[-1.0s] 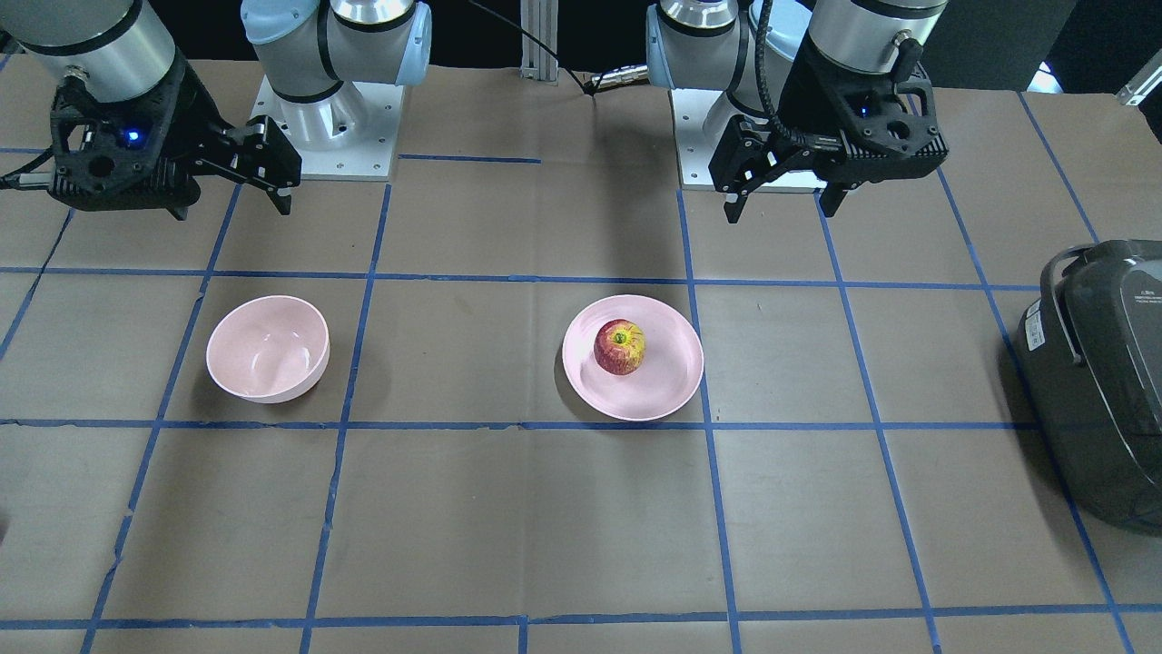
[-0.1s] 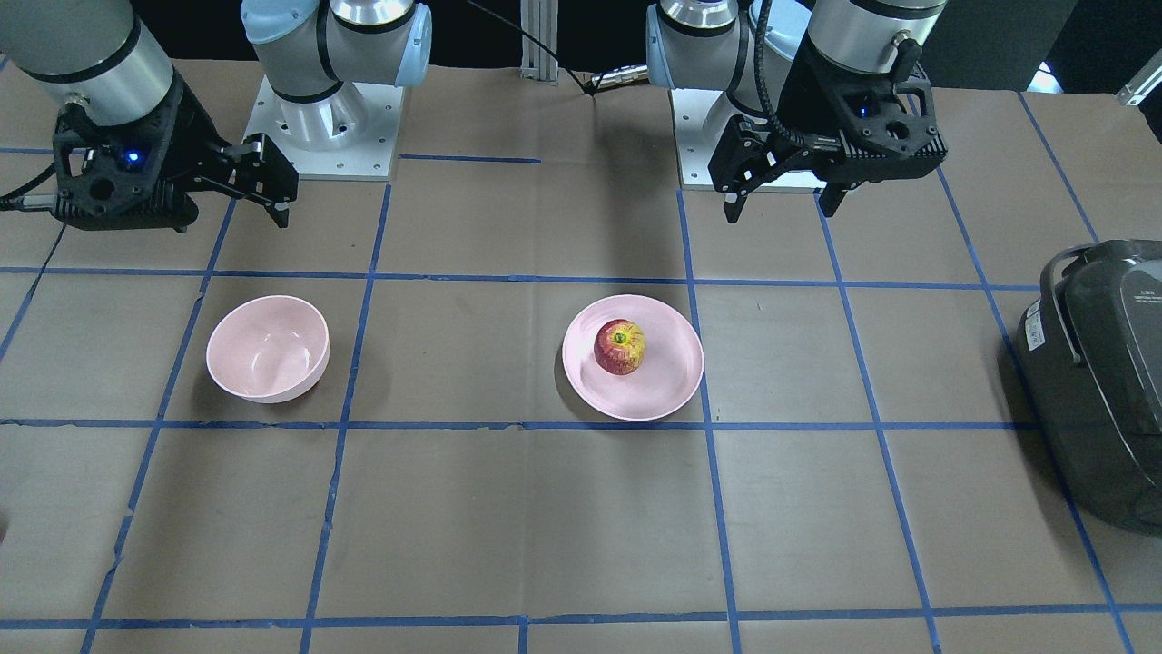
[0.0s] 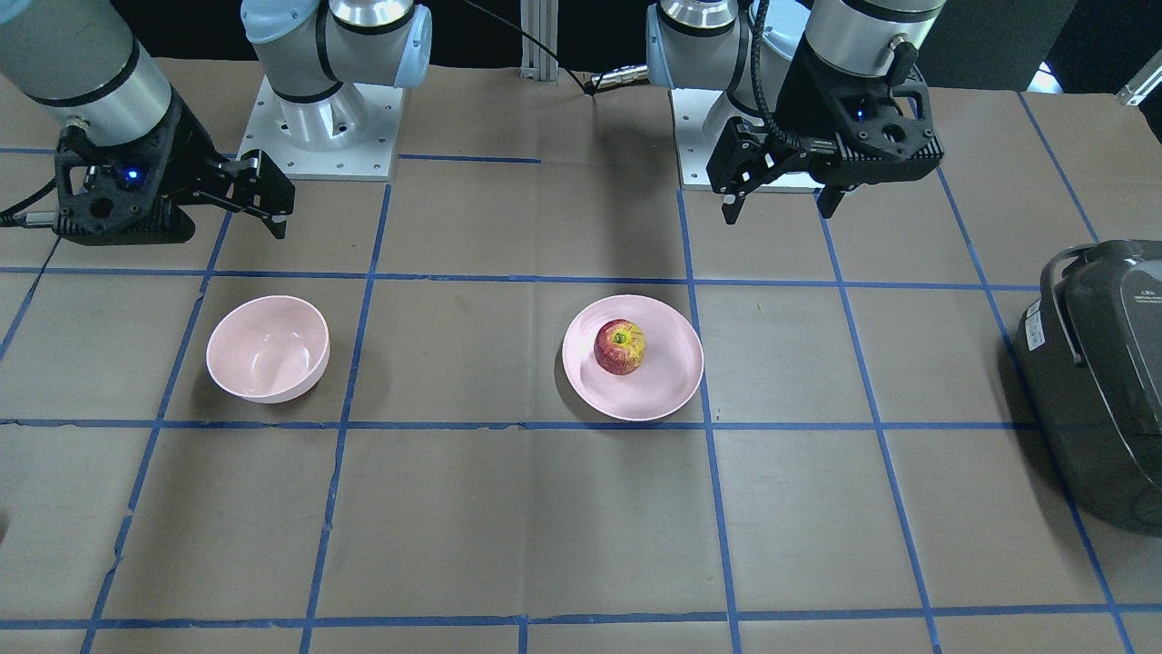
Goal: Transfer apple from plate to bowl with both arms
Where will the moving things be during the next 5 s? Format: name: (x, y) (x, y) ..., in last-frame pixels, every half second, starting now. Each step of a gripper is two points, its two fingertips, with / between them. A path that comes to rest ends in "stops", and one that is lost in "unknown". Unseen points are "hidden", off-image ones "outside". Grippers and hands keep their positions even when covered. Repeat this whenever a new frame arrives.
red apple: (619, 347) (619, 347) (619, 347) (619, 347) (619, 347) (619, 347) (619, 347) (620, 333) (618, 317) (545, 344) (471, 372)
pink bowl: (267, 349) (267, 349) (267, 349) (269, 344) (278, 336) (303, 356) (382, 350) (403, 355) (410, 362) stops
robot's left gripper: (818, 215)/(731, 220) (806, 217)/(721, 222) (741, 226)/(661, 226) (682, 279)/(613, 273) (664, 320)/(600, 306) (649, 347)/(591, 325) (639, 365)/(587, 336) (635, 360)/(594, 336) (645, 325)/(593, 310) (597, 320)/(540, 324) (497, 367)/(441, 380)
robot's right gripper: (280, 235)/(191, 239) (276, 299)/(194, 301) (260, 331)/(188, 328) (255, 332)/(200, 329) (234, 333)/(229, 333) (260, 347)/(257, 347) (346, 345)/(342, 345) (373, 343)/(339, 341) (261, 329)/(193, 316) (160, 221)/(77, 201) (215, 197)/(123, 183)

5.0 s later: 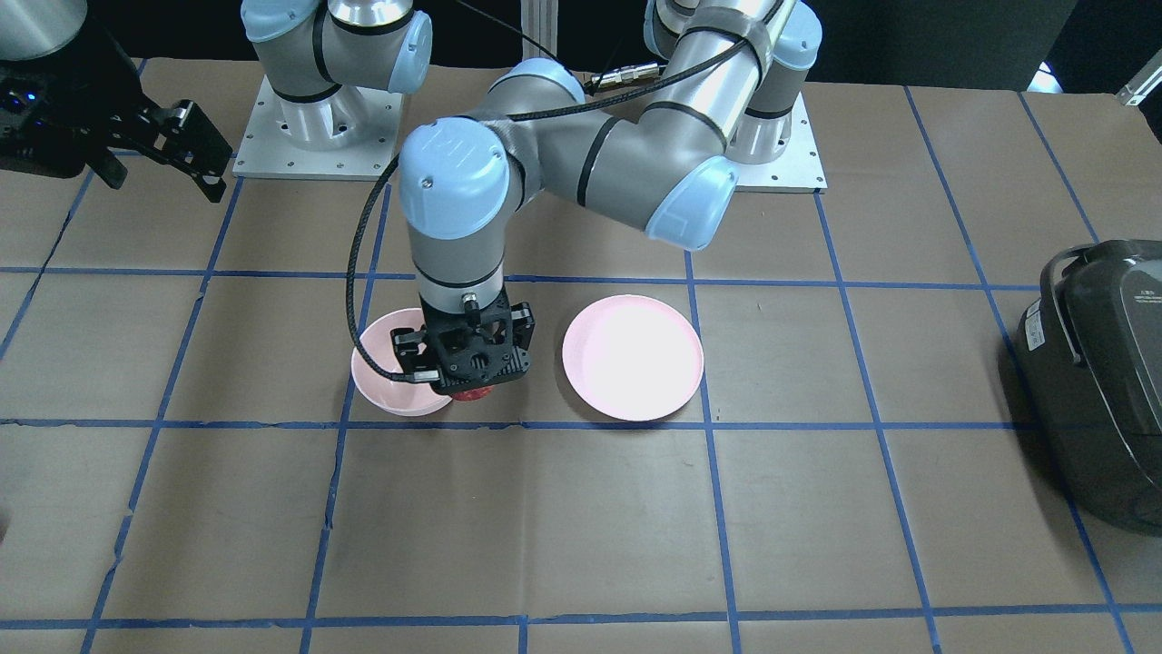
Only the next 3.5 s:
red apple: (468, 372) (448, 368) (428, 364) (409, 360) stops
robot's left gripper: (494, 368)/(439, 381) (442, 349)/(392, 371) (444, 341)/(393, 365) (464, 326)/(395, 350) (594, 271)/(515, 284) (754, 267)/(666, 265) (805, 268)/(715, 266) (837, 234)/(749, 235)
robot's right gripper: (216, 197)/(125, 184) (230, 202)/(139, 190) (217, 201)/(124, 187) (210, 200)/(116, 184) (265, 197)/(174, 192) (286, 219)/(191, 217) (301, 233)/(203, 233) (304, 232)/(206, 232)

